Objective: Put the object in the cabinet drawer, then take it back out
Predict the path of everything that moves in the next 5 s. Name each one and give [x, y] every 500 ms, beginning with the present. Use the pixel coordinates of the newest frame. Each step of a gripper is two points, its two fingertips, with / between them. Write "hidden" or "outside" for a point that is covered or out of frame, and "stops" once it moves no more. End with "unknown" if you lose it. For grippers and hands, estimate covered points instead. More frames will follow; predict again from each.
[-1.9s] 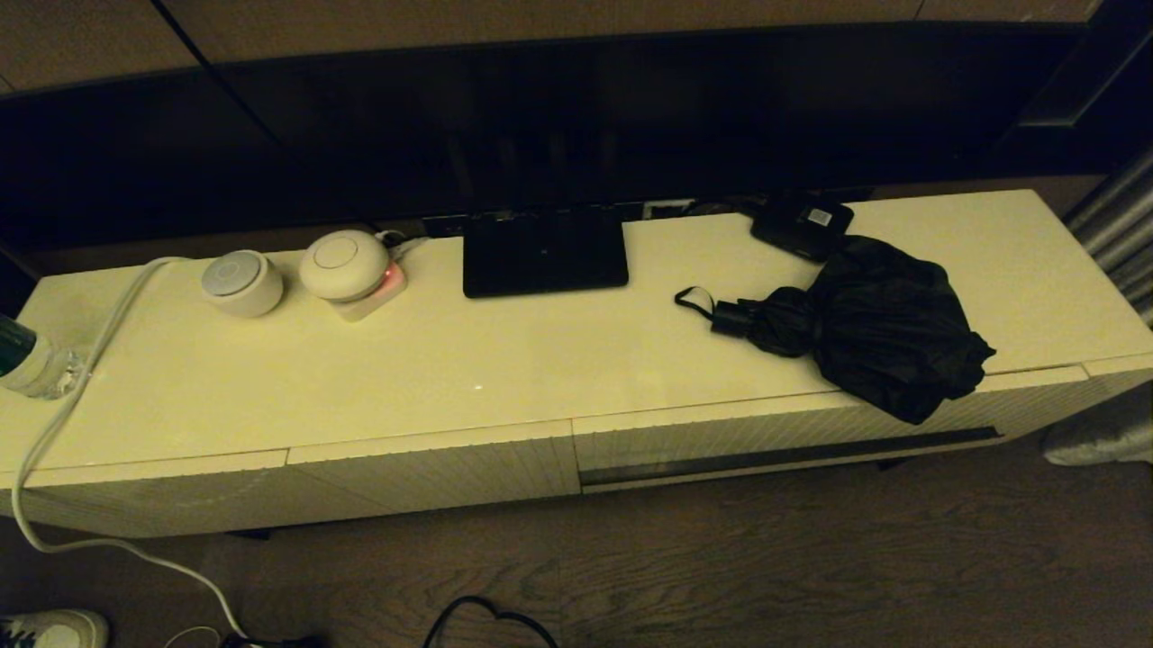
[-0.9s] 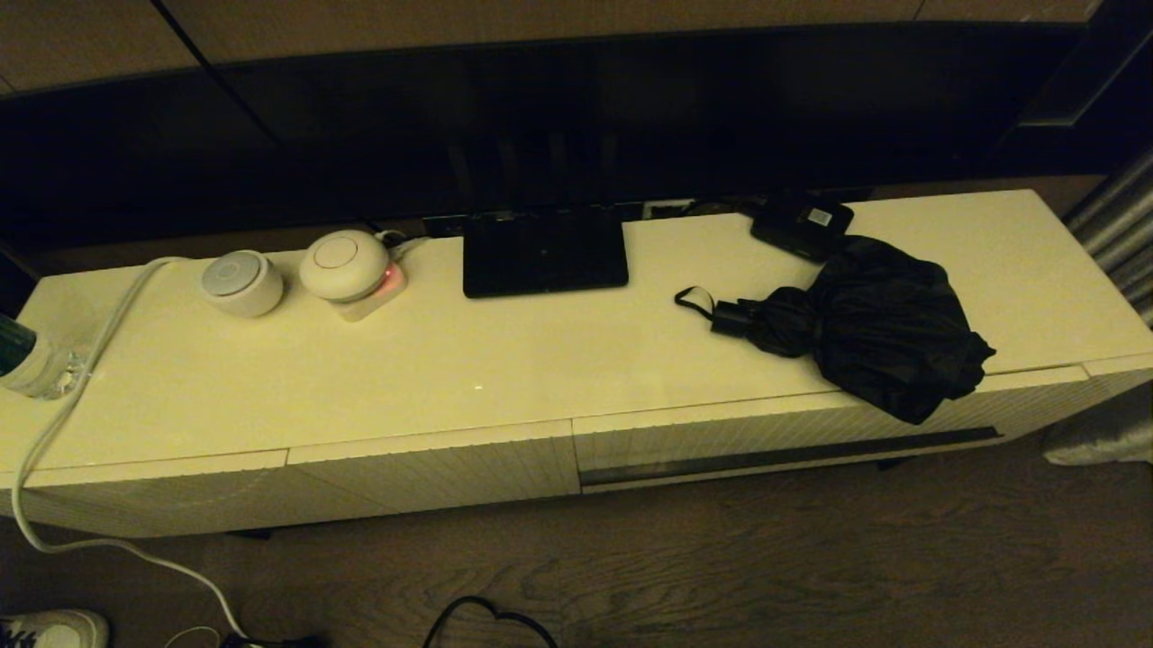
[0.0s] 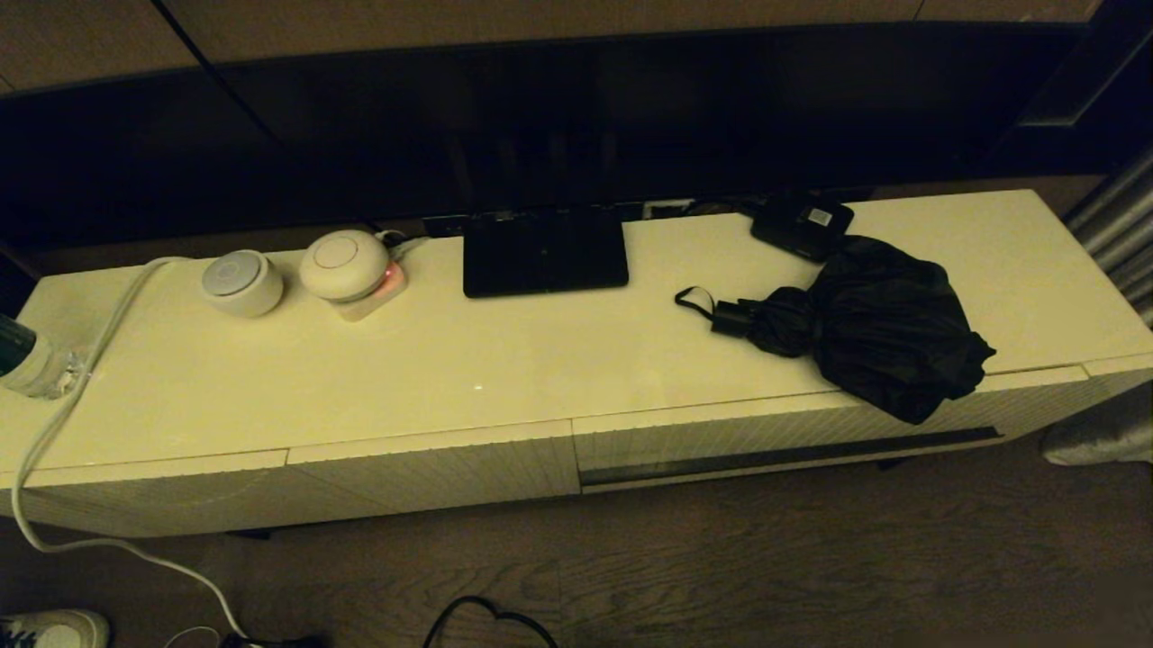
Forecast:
robot's right gripper: outside outside [1075, 355]/[1078, 355] [957, 357]/[959, 356] [872, 409]/[874, 408] [825, 502]/[826, 501] [805, 544]/[806, 542] [787, 545]/[788, 543] [785, 531]/[786, 529] [785, 518]/[786, 517] [798, 559]/[806, 527]

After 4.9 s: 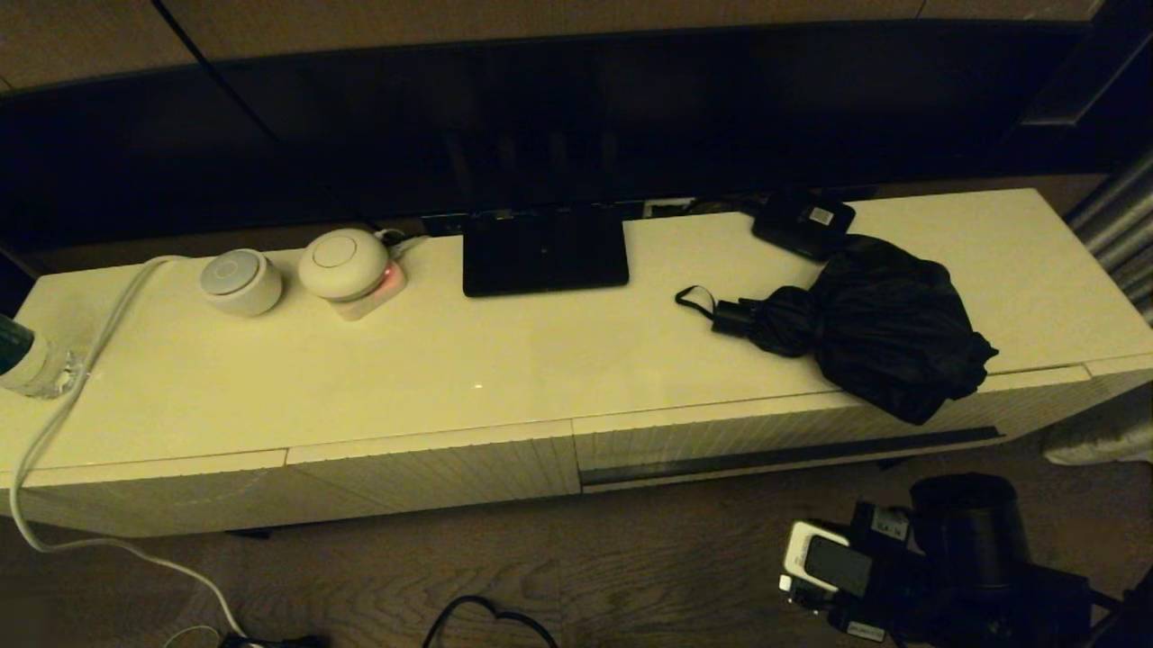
white cabinet drawer: [804, 373] [804, 373] [804, 373] [804, 373] [804, 373] [804, 373] [804, 373] [804, 373] [804, 373] [806, 380] [818, 420]
robot's right gripper: [797, 550]/[803, 527] [812, 611]/[818, 539] [815, 604]/[807, 516] [807, 608]/[793, 516] [791, 592]/[778, 503] [782, 556]/[771, 473] [771, 537]/[762, 457] [766, 533]/[758, 454] [768, 541]/[758, 463] [773, 559]/[761, 478] [793, 611]/[773, 522]

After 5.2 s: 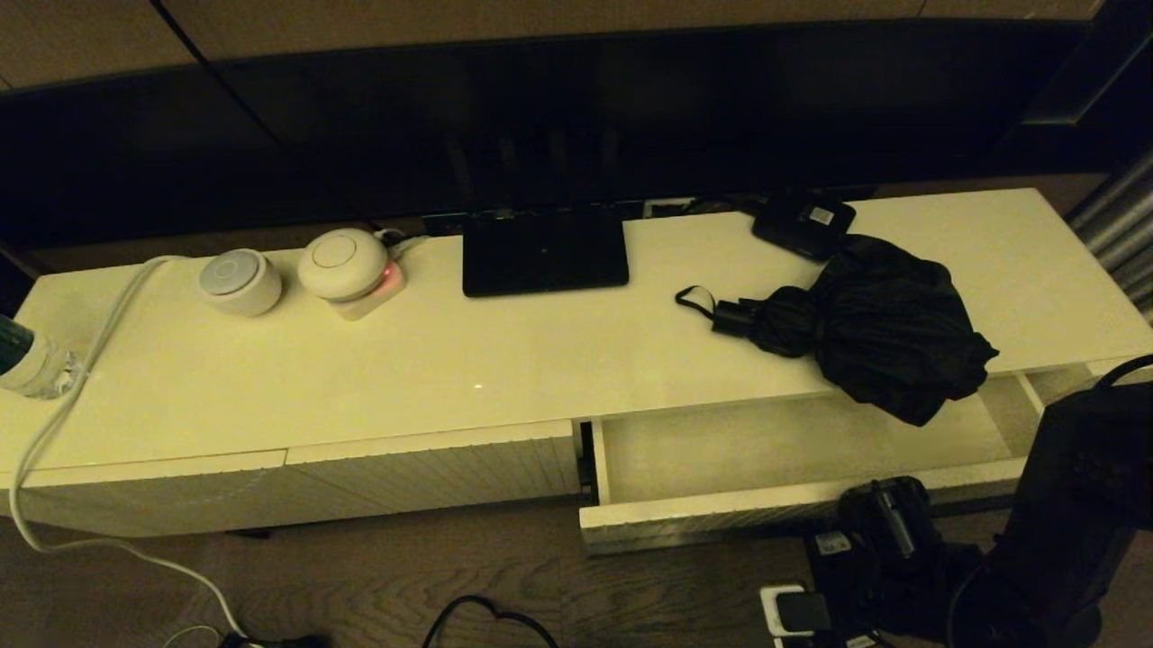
white cabinet drawer: [823, 436] [827, 443] [827, 443] [827, 443] [827, 443] [827, 443] [827, 443] [827, 443] [827, 443] [829, 446] [835, 467]
robot's right gripper: [806, 638]/[782, 544] [808, 613]/[795, 552] [835, 570]/[835, 568] [883, 541]/[884, 539] [894, 493]/[895, 491] [868, 441]/[869, 441] [842, 425]/[843, 425] [835, 420]/[836, 419] [844, 444]/[846, 444] [848, 486]/[850, 485] [859, 535]/[861, 535]

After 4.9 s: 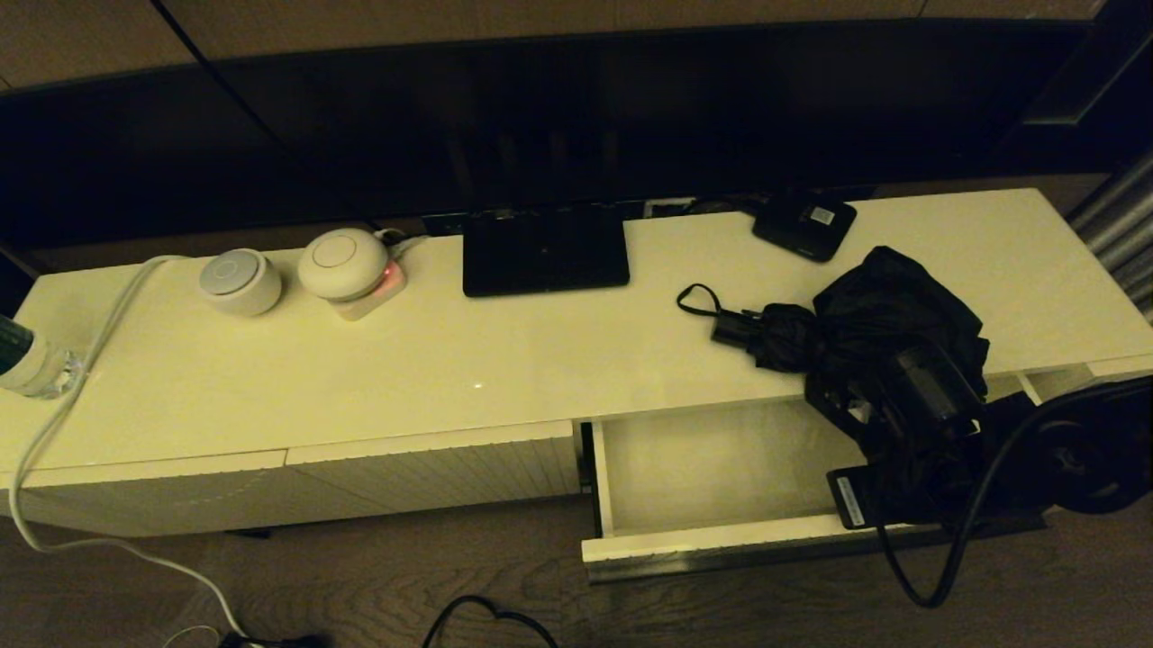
white cabinet drawer: [832, 457] [843, 492] [853, 522] stops
robot's right gripper: [853, 520]/[854, 519] [881, 573]/[883, 573] [912, 633]/[914, 632] [928, 591]/[931, 591] [935, 479]/[937, 478] [905, 352]/[906, 350] [882, 333]/[882, 331] [865, 345]/[865, 343] [839, 367]/[851, 321] [821, 372]/[845, 295] [836, 362]/[861, 279]

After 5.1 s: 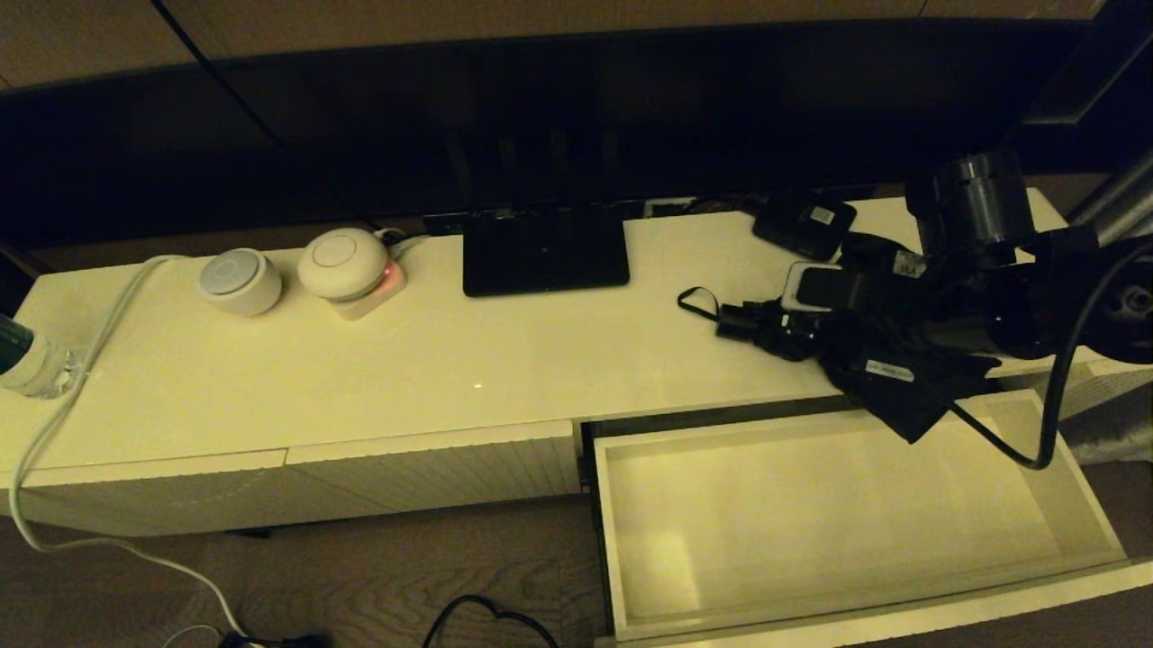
black folding umbrella: [865, 337] [865, 336] [863, 333] [863, 328] [874, 332] [902, 342] [949, 384] [955, 479] [913, 508] [883, 506] [883, 504]
robot's right gripper: [838, 363]/[863, 280] [835, 366]/[861, 284] [827, 368]/[855, 292] [837, 365]/[860, 304] [854, 373]/[865, 337] [865, 358]/[877, 319] [915, 397]/[925, 350] [908, 498]/[911, 446] [869, 527]/[867, 478] [840, 522]/[834, 477] [852, 518]/[846, 474]

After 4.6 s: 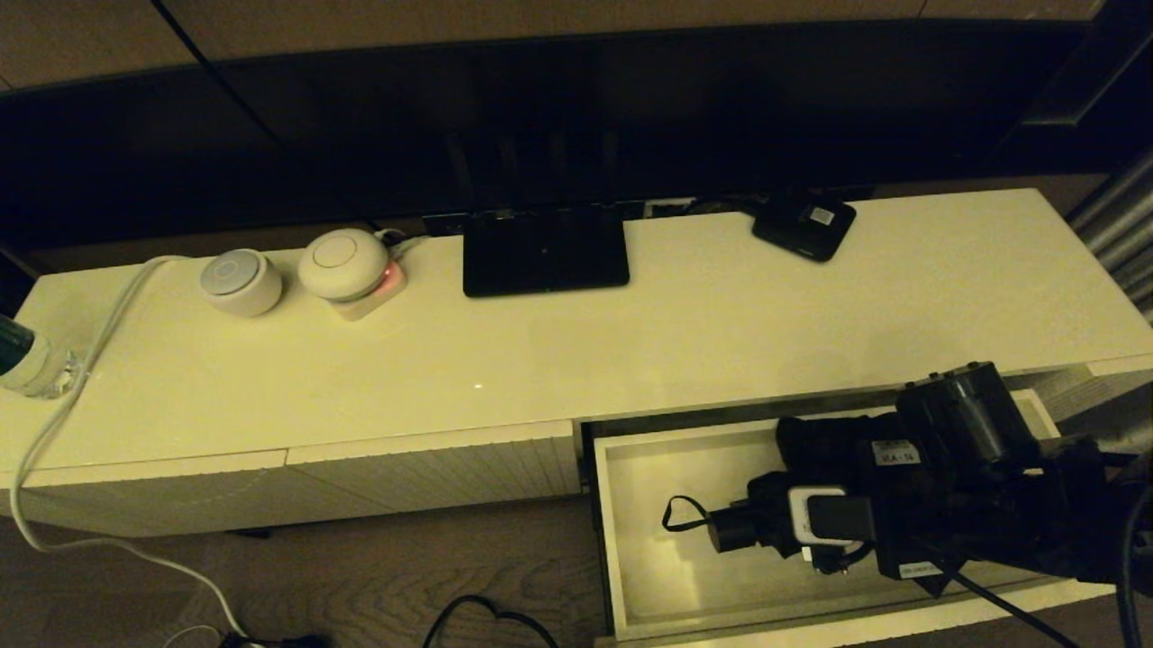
black folding umbrella: [877, 506] [885, 504] [875, 502] [836, 500] [836, 500] [836, 500] [836, 500] [836, 500] [836, 500] [829, 483] [819, 460]
white cabinet drawer: [854, 526] [854, 526] [854, 526] [854, 526] [854, 526] [854, 526] [854, 526] [854, 526] [854, 526] [849, 509] [841, 487]
robot's right gripper: [844, 522]/[837, 477] [852, 517]/[847, 474] [853, 522]/[845, 468] [852, 517]/[846, 435] [908, 471]/[908, 430] [909, 558]/[909, 555] [901, 640]/[900, 637] outside outside outside/[877, 646] [853, 587]/[853, 584]

